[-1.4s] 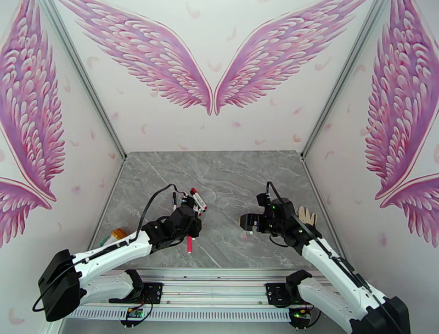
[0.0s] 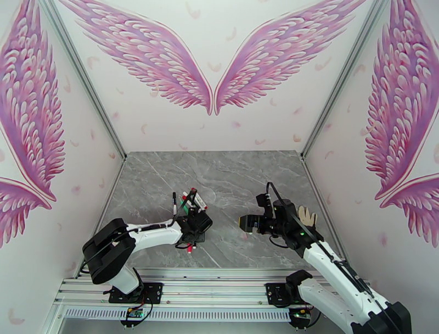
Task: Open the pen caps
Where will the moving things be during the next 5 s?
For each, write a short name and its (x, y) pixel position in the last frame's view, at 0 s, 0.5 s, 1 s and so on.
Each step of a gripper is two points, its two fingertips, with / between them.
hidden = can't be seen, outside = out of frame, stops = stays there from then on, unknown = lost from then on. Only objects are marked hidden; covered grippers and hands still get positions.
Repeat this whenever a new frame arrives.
pink pen: (189, 239) (189, 239) (189, 239) (189, 239) (185, 238) (180, 237) stops
thin black pen: (194, 234) (194, 235) (193, 235) (193, 235) (189, 234) (183, 233) stops
left gripper: (192, 236)/(196, 236) (191, 236)/(197, 236) (191, 237)/(198, 237) (190, 237)/(198, 237) (187, 236)/(195, 236) (180, 235)/(189, 235) (175, 221)/(183, 221) (169, 211)/(177, 211) (169, 206)/(178, 205) stops

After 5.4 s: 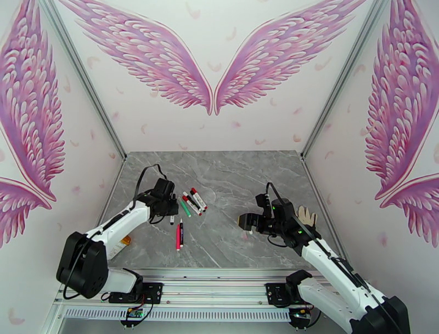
black and white marker: (173, 210) (196, 219) (219, 229) (223, 230) (226, 232) (226, 231) (226, 230) (224, 230) (226, 229) (228, 229) (224, 232)
black marker cap: (174, 198) (200, 208) (226, 217) (229, 219) (233, 221) (233, 220) (232, 219) (231, 218) (234, 216) (237, 214) (242, 208)
left gripper: (171, 210)/(176, 210) (193, 220)/(198, 221) (216, 230)/(220, 232) (220, 230)/(224, 233) (223, 232)/(227, 234) (224, 231)/(227, 234) (224, 229)/(230, 232) (224, 229)/(228, 232) (226, 228)/(231, 230) (228, 228)/(232, 231) (224, 231)/(228, 234)
right gripper: (238, 219)/(239, 223) (235, 216)/(236, 220) (232, 213)/(233, 217) (229, 212)/(230, 216) (227, 214)/(228, 218) (227, 214)/(228, 217) (227, 214)/(228, 216) (226, 213)/(227, 216) (230, 211)/(230, 214) (233, 209)/(234, 212) (238, 205)/(239, 208)

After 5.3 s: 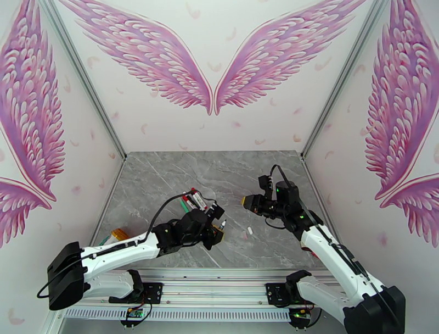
black and white marker: (217, 234) (214, 226) (211, 224) (209, 223) (209, 223) (208, 224) (204, 227) (198, 229) (192, 232) (189, 235) (187, 236)
black marker cap: (246, 202) (253, 214) (254, 221) (254, 225) (254, 230) (254, 231) (254, 231) (254, 231) (254, 231) hidden hidden
left gripper: (217, 233)/(222, 236) (212, 225)/(217, 227) (210, 224)/(215, 225) (208, 222)/(212, 223) (208, 223)/(213, 223) (207, 223)/(212, 224) (202, 226)/(207, 227) (197, 229)/(201, 229) (191, 232)/(196, 232) (187, 234)/(193, 234) (186, 234)/(194, 234)
right gripper: (243, 200)/(244, 203) (250, 213)/(251, 216) (252, 220)/(254, 222) (252, 224)/(255, 225) (251, 228)/(257, 229) (249, 226)/(256, 228) (245, 223)/(250, 226) (239, 222)/(242, 226) (233, 221)/(234, 225) (230, 222)/(231, 226) (230, 223)/(231, 228)

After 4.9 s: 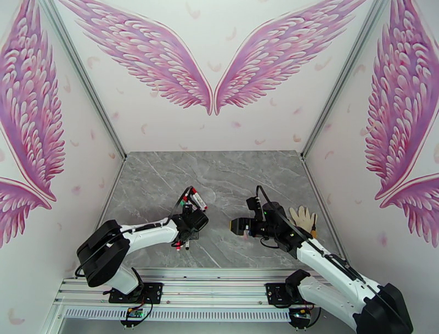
green pen: (185, 207) (185, 207) (185, 207) (185, 207) (187, 205) (186, 206) (185, 206) (185, 205) (185, 203) (201, 218) (209, 223)
white marker with red cap: (199, 199) (199, 199) (199, 199) (199, 199) (202, 197) (208, 194) (204, 195) (202, 197) (205, 195) stops
left gripper: (186, 235)/(193, 235) (187, 230)/(195, 230) (182, 211)/(190, 209) (183, 207)/(191, 204) (184, 208)/(192, 205) (183, 208)/(191, 205) (184, 208)/(188, 206) (184, 205)/(187, 205) (183, 205)/(187, 204) (198, 221)/(202, 222) (205, 226)/(209, 228)
right gripper: (230, 223)/(230, 227) (230, 224)/(231, 228) (230, 223)/(231, 227) (229, 221)/(230, 225) (229, 220)/(230, 224) (230, 220)/(230, 224) (230, 220)/(230, 224) (231, 221)/(232, 225) (231, 219)/(232, 223) (228, 216)/(229, 220) (224, 215)/(225, 219)

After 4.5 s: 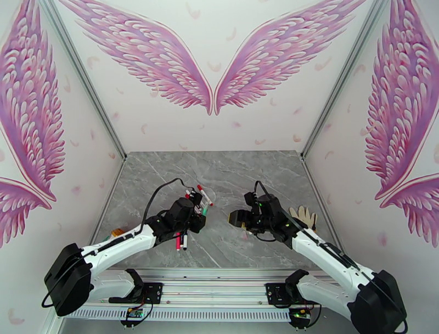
green pen: (201, 218) (209, 223) (217, 229) (219, 231) (219, 230) (218, 230) (216, 231) (214, 232) (211, 229) (209, 226) (206, 225)
left gripper: (198, 221)/(202, 222) (205, 226)/(209, 228) (213, 232)/(216, 234) (215, 233)/(219, 235) (217, 232)/(222, 236) (217, 232)/(220, 234) (215, 234)/(218, 236) (213, 235)/(216, 237) (210, 232)/(213, 234) (207, 230)/(211, 231) (205, 227)/(209, 229)
right gripper: (228, 216)/(229, 220) (224, 215)/(225, 219) (220, 213)/(221, 217) (220, 214)/(221, 216) (221, 213)/(222, 215) (220, 213)/(221, 215) (222, 210)/(223, 212) (225, 209)/(226, 211) (233, 211)/(233, 213) (241, 214)/(242, 216) (254, 219)/(257, 221)

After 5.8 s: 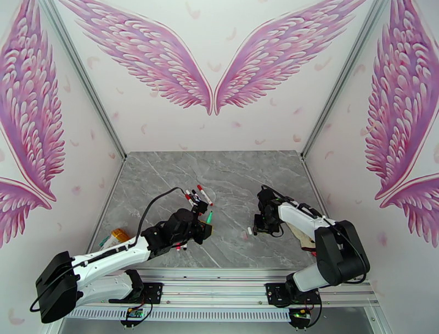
green pen: (207, 225) (203, 224) (198, 222) (195, 222) (194, 225) (194, 233) stops
left gripper: (206, 229)/(210, 230) (202, 227)/(206, 228) (197, 225)/(202, 226) (194, 225)/(198, 226) (193, 227)/(197, 227) (192, 234)/(196, 234) (191, 236)/(198, 236) (189, 216)/(198, 216) (190, 207)/(199, 205) (190, 206)/(198, 203) (189, 205)/(195, 203)
right gripper: (258, 229)/(261, 230) (254, 226)/(257, 228) (250, 223)/(254, 225) (245, 219)/(249, 223) (239, 215)/(241, 219) (239, 216)/(240, 221) stops

